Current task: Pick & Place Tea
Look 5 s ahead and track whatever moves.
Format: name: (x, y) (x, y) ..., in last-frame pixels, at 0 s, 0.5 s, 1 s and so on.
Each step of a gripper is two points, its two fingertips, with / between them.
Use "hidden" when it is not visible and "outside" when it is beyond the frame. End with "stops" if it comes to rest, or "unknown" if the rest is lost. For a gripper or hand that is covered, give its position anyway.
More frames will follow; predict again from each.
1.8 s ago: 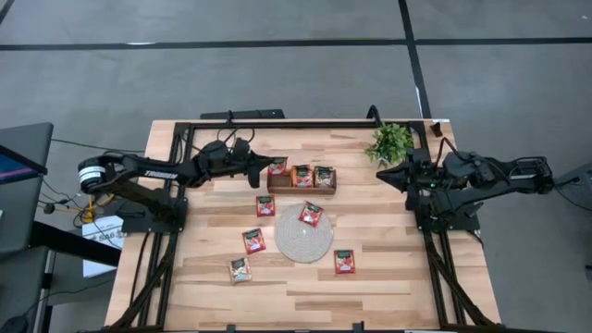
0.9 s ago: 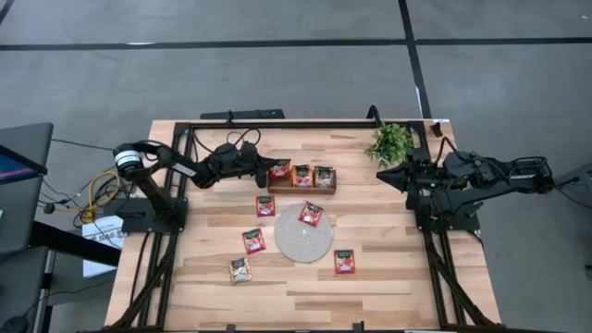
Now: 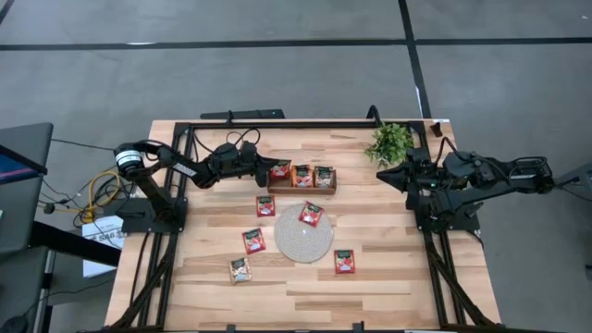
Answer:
red tea bag: (265, 205) (265, 205) (265, 205) (265, 205) (265, 205) (265, 205) (265, 205) (264, 205) (261, 203) (257, 204) (243, 213)
robot's left gripper: (279, 161)/(279, 161) (278, 158)/(280, 162) (271, 189)/(272, 192) (255, 191)/(257, 195) (255, 189)/(257, 195) (259, 193)/(261, 199) (257, 192)/(260, 197) (256, 194)/(259, 199) (251, 198)/(252, 199) (243, 201)/(243, 202) (235, 206)/(235, 206)

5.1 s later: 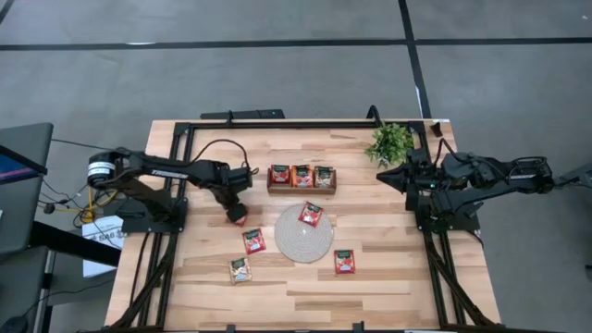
red tea bag: (239, 216) (239, 210) (249, 187) (278, 166) (287, 170) (281, 173) stops
robot's left gripper: (233, 205)/(233, 205) (232, 199)/(232, 199) (242, 181)/(242, 181) (269, 160)/(269, 160) (280, 163)/(280, 163) (275, 168)/(275, 168) stops

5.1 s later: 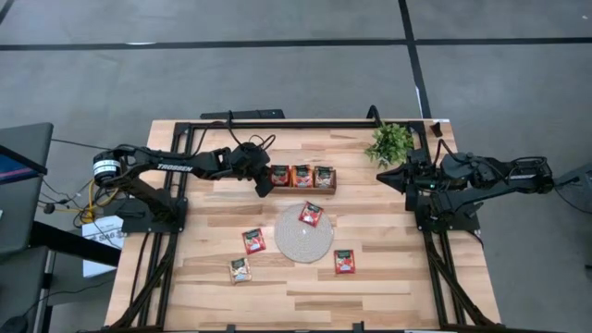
red tea bag: (253, 240) (253, 240) (253, 240) (253, 240) (253, 240) (253, 240) (253, 237) hidden hidden (280, 177) (282, 176)
robot's left gripper: (272, 170)/(274, 172) (270, 162)/(274, 169) (247, 196)/(250, 202) (246, 217)/(247, 224) (250, 226)/(252, 234) (247, 230)/(248, 238) (245, 229)/(246, 233) (246, 225)/(246, 225) (262, 192)/(262, 192) (275, 173)/(275, 173) (278, 172)/(278, 172)

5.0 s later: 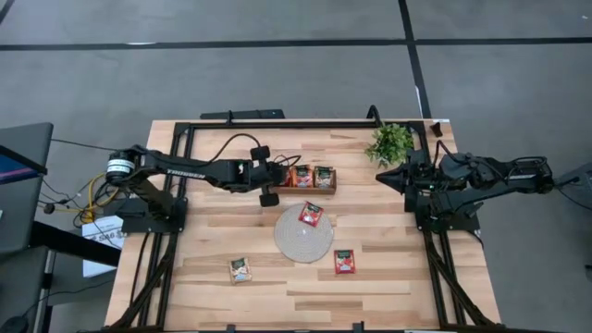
robot's left gripper: (278, 172)/(278, 172) (277, 171)/(277, 171) (279, 173)/(279, 173) (279, 173)/(279, 173) (278, 170)/(279, 173) (269, 156)/(270, 163) (245, 223)/(248, 230) (233, 248)/(236, 256) (237, 259)/(240, 266) (238, 257)/(241, 264) (243, 256)/(243, 256)

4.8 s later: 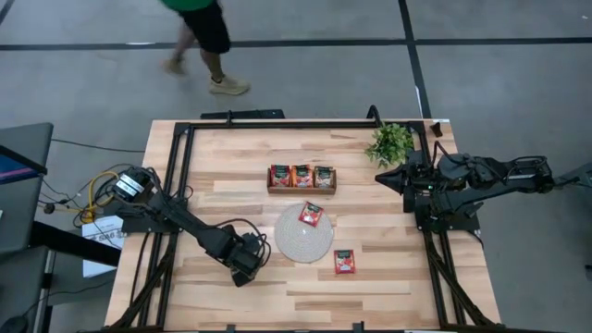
robot's left gripper: (241, 257)/(242, 260) (246, 246)/(246, 246) (245, 241)/(245, 241) (268, 226)/(268, 226) (310, 192)/(310, 192) (315, 180)/(315, 180) (320, 182)/(320, 182) (325, 184)/(325, 184) stops
robot's right gripper: (375, 179)/(375, 178) (375, 179)/(375, 178) (375, 179)/(375, 178) (374, 178)/(375, 177) (354, 183)/(354, 182) (335, 190)/(335, 189) (331, 188)/(332, 181) (327, 185)/(330, 176) (329, 183)/(330, 178) stops

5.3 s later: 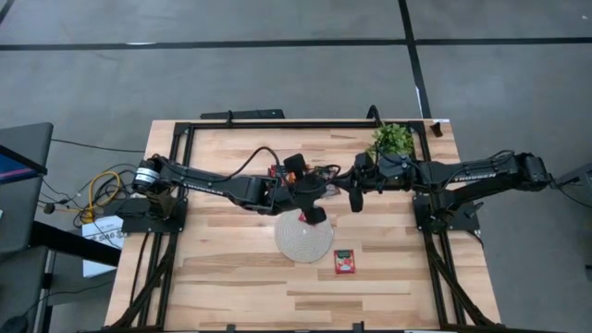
beige tea bag: (329, 188) (326, 181) (323, 175) (321, 170) (323, 170) (323, 172) stops
robot's left gripper: (325, 179)/(325, 180) (299, 162)/(302, 169) (247, 164)/(251, 170) (225, 176)/(230, 181) (228, 175)/(233, 180) (230, 175)/(235, 180) (230, 176)/(234, 181) (231, 176)/(236, 182) stops
robot's right gripper: (329, 180)/(329, 180) (334, 172)/(334, 172) (325, 168)/(325, 168) (324, 167)/(324, 167) (325, 166)/(325, 166) (324, 167)/(325, 167) (323, 165)/(328, 163) (324, 157)/(325, 157) (325, 159)/(325, 159) (322, 161)/(322, 161) (327, 166)/(327, 166)

